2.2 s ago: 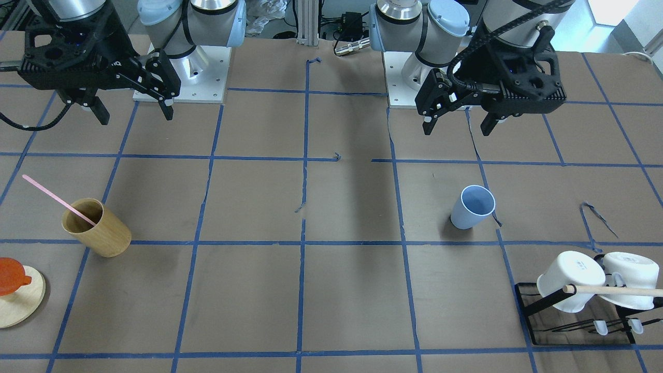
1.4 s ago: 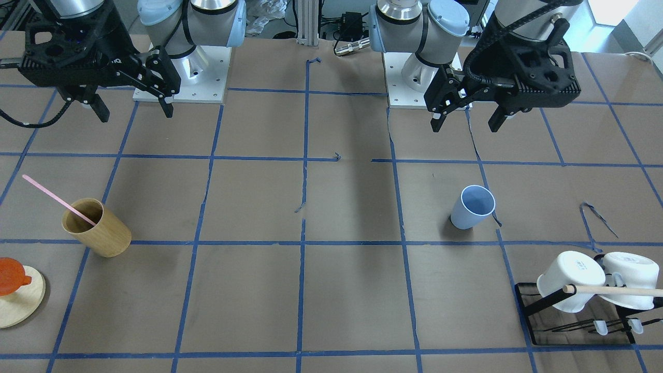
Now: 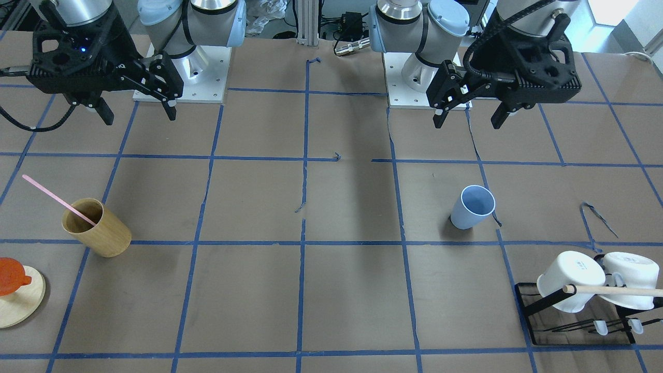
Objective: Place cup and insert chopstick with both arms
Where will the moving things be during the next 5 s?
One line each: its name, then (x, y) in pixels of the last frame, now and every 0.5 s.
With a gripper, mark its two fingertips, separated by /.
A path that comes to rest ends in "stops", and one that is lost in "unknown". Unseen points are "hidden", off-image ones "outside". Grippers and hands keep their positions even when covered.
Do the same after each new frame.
light blue cup: (472, 207) (472, 207) (472, 207) (472, 207) (471, 208) (470, 208) (436, 198) (362, 174) (318, 165) (308, 169) (305, 171)
robot's left gripper: (490, 125)/(438, 124) (485, 134)/(434, 133) (484, 163)/(439, 160) (484, 195)/(445, 192) (475, 200)/(443, 198) (458, 202)/(454, 202) (438, 199)/(437, 199) (345, 169)/(343, 170) (299, 153)/(297, 152) (294, 163)/(291, 163) (305, 164)/(277, 162)
robot's right gripper: (172, 118)/(116, 122) (173, 121)/(117, 125) (173, 121)/(117, 125) (170, 121)/(113, 127) (122, 125)/(65, 142) (63, 143)/(14, 167) (52, 162)/(10, 194) (49, 170)/(12, 199) (48, 174)/(22, 196) (45, 178)/(29, 191) (34, 178)/(30, 181)

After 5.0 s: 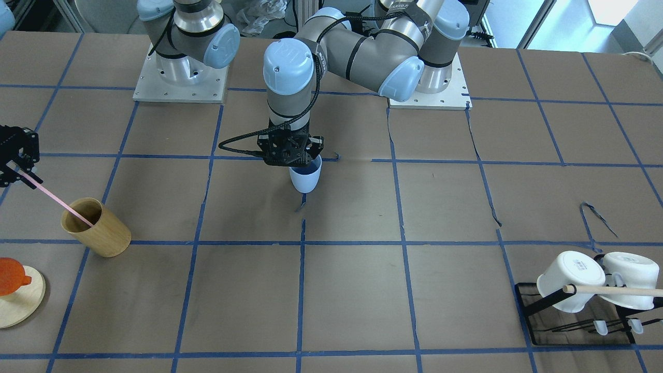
pink chopstick: (58, 200) (55, 182) (51, 164) (97, 141) (192, 112) (249, 113) (297, 121) (305, 127) (303, 133) (301, 138) (307, 142)
robot's left gripper: (305, 164)/(277, 162) (359, 164)/(312, 161) (456, 145)/(404, 146) (482, 137)/(430, 139) (478, 135)/(427, 137) stops
robot's right gripper: (34, 178)/(30, 181) (24, 164)/(20, 167) (15, 139)/(10, 141) (79, 89)/(74, 90) (204, 62)/(200, 62) (264, 72)/(260, 72) (300, 85)/(297, 85) (307, 88)/(303, 88) (303, 92)/(299, 92) (302, 98)/(298, 98) (308, 103)/(297, 102)

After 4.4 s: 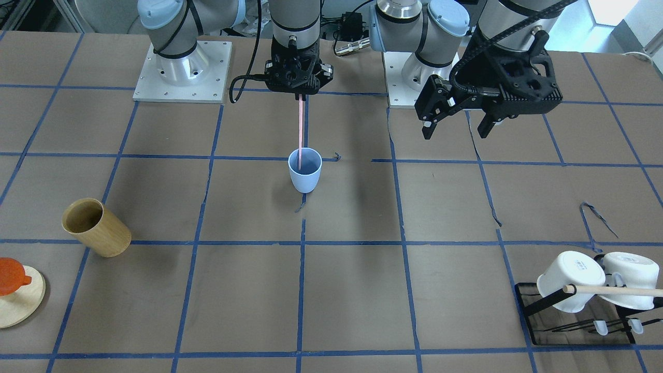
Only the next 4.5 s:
robot's right gripper: (301, 97)/(298, 97) (307, 103)/(298, 102) (309, 112)/(288, 111) (300, 123)/(253, 128) (246, 126)/(192, 136) (165, 121)/(104, 127) (149, 114)/(88, 117) (151, 113)/(91, 118) (157, 116)/(99, 122) (151, 108)/(91, 112)

